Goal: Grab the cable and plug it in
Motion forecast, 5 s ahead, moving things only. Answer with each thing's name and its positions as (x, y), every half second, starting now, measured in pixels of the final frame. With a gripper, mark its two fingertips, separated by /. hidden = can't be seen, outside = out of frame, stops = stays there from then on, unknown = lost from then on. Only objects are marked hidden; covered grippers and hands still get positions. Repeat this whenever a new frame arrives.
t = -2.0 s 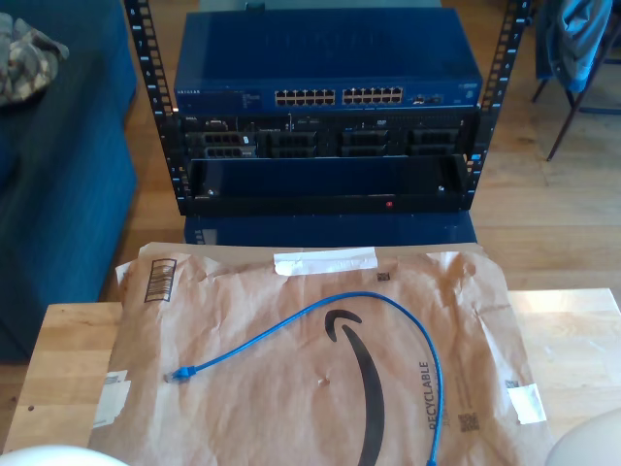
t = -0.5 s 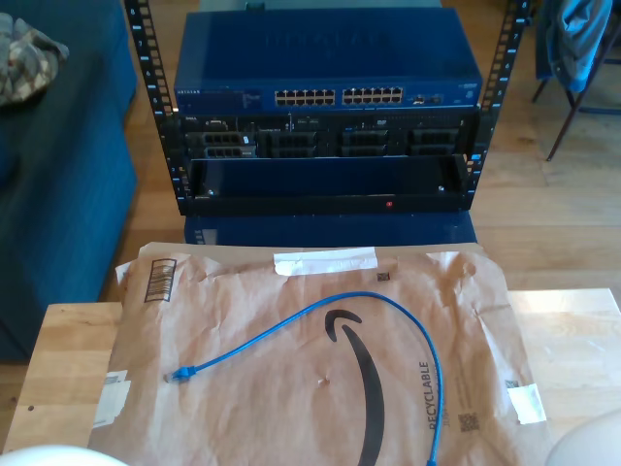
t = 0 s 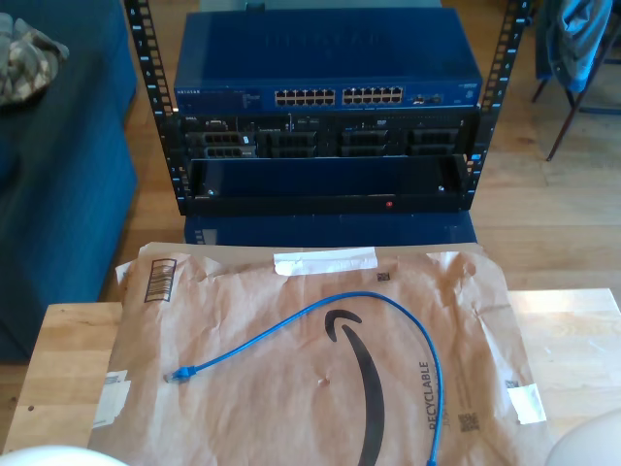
blue ethernet cable: (353, 294) (353, 294) (353, 294) (353, 294) (353, 294) (353, 294) (353, 294) (353, 294) (357, 300) (406, 298) (497, 305)
robot's left gripper: outside outside outside outside outside/(3, 400) (14, 442)/(43, 377) (61, 426)/(85, 367) (61, 428)/(84, 369) (61, 428)/(84, 369) (76, 402)/(97, 343) (169, 349)/(188, 293)
robot's right gripper: outside outside outside outside (387, 268)/(416, 321) (255, 303)/(284, 355) (235, 328)/(262, 377) (233, 337)/(253, 374) (237, 346)/(245, 365) (270, 326)/(272, 330) (374, 293)/(375, 298)

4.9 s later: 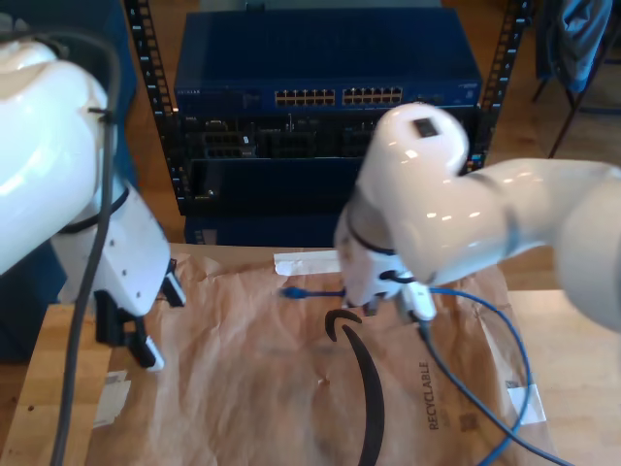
blue ethernet cable: (479, 300) (567, 324) (567, 328) (566, 293) (557, 254) (564, 237) (560, 228) (553, 233) (539, 254) (516, 274) (511, 249)
robot's left gripper: (156, 362)/(176, 305) (235, 284)/(249, 226) (258, 263)/(272, 204) (302, 192)/(318, 129) (318, 157)/(334, 92) (294, 107)/(307, 49) (296, 88)/(310, 29) (312, 73)/(329, 9) (326, 60)/outside (342, 43)/outside (342, 49)/outside
robot's right gripper: (351, 295)/(352, 300) (448, 283)/(449, 288) (460, 260)/(460, 266) (473, 191)/(472, 197) (482, 117)/(482, 124) (496, 73)/(495, 80) (494, 77)/(494, 83) (490, 81)/(489, 88) (472, 108)/(472, 115) (439, 125)/(439, 132) (439, 103)/(439, 109)

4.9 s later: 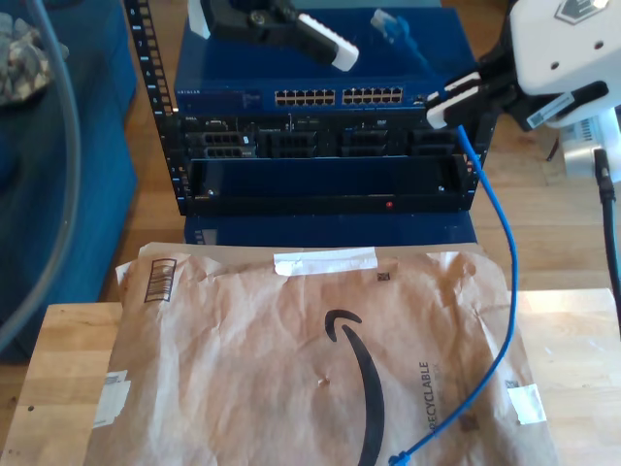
blue ethernet cable: (512, 252) (501, 226) (496, 220) (496, 224) (500, 226) (499, 227) (497, 229) (495, 233) (493, 237) (491, 239) (482, 242)
robot's left gripper: (342, 49)/outside (340, 51)/outside (339, 53)/outside (346, 42)/(357, 7) (344, 41)/(349, 18) (345, 39)/(351, 16) (328, 29)/(331, 10) (327, 32)/(331, 12) (329, 38)/(333, 17) (330, 37)/(334, 21) (329, 38)/(333, 23)
robot's right gripper: (439, 108)/(439, 114) (434, 85)/(433, 91) (416, 91)/(415, 97) (415, 91)/(414, 98) (417, 95)/(417, 101) (414, 97)/(414, 103) (414, 98)/(414, 104) (407, 106)/(406, 112) (406, 106)/(406, 112) (405, 106)/(405, 112) (393, 111)/(393, 117)

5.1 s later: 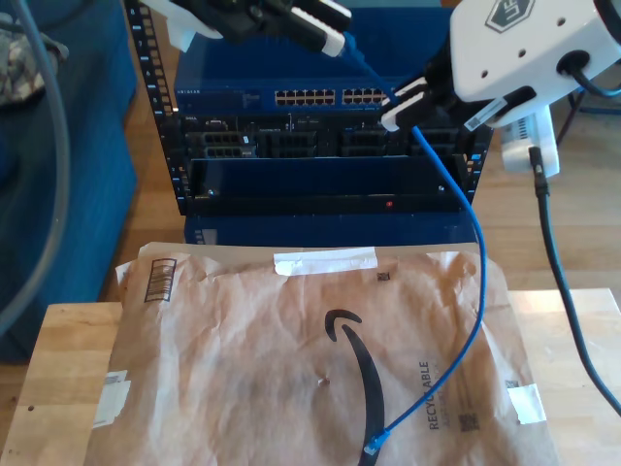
blue ethernet cable: (481, 243) (483, 243) (458, 241) (453, 238) (452, 234) (462, 230) (459, 229) (458, 222) (466, 223) (475, 220) (485, 215)
robot's left gripper: (329, 38)/(333, 24) (329, 48)/(332, 36) (331, 51)/(333, 43) (330, 80)/(333, 75) (291, 35)/(295, 34) (274, 20)/(280, 21) (268, 22)/(275, 23) (266, 18)/(274, 18) (267, 20)/(274, 20) (266, 21)/(274, 22) (266, 14)/(274, 15)
robot's right gripper: (393, 112)/(393, 118) (395, 113)/(395, 120) (404, 86)/(404, 145) (457, 23)/(457, 125) outside/(396, 69) outside/(326, 99) outside/(318, 69) (311, 6)/(308, 57) (303, 8)/(300, 54) outside/(311, 24) outside/(299, 34)

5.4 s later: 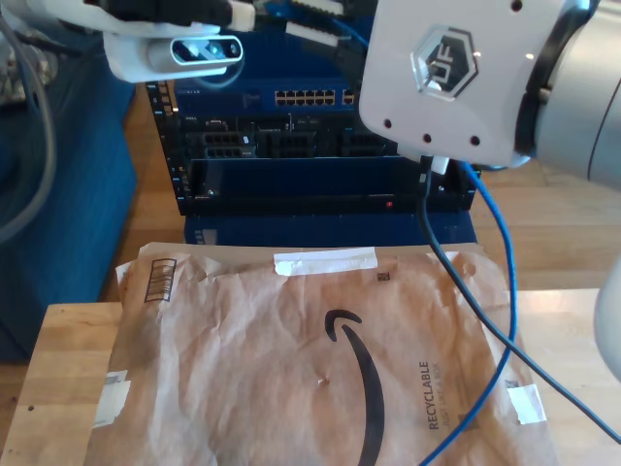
blue ethernet cable: (493, 212) (498, 243) (604, 282) (616, 311) (613, 321) (606, 328) (598, 332) (588, 337) (584, 348) (559, 330) (541, 325)
robot's left gripper: (254, 22)/(272, 23) (228, 17)/(272, 25) (128, 170)/(136, 166) outside/(0, 312) outside outside outside outside outside stops
robot's right gripper: (301, 8)/(299, 23) (306, 47)/(305, 60) (452, 102)/(450, 112) (509, 132)/(506, 141) (529, 145)/(526, 154) (526, 153)/(524, 161) (515, 158)/(513, 166) (470, 174)/(469, 182) (467, 196)/(466, 203) (437, 187)/(437, 195) (406, 157)/(406, 164)

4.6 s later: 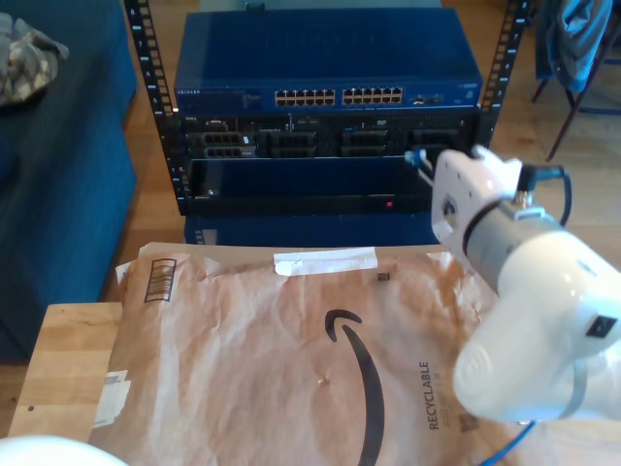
blue ethernet cable: (553, 325) (539, 325) (524, 316) (509, 306) (492, 299) (465, 283) (454, 271) (456, 267) (459, 262) (461, 258) (463, 254)
robot's right gripper: (431, 161)/(431, 168) (404, 164)/(404, 171) (393, 149)/(393, 156) (370, 150)/(371, 157) (364, 146)/(363, 152) (342, 138)/(341, 143) (380, 116)/(378, 121) (391, 115)/(390, 120) (399, 109)/(398, 114) (408, 109)/(407, 114) (407, 109)/(406, 114)

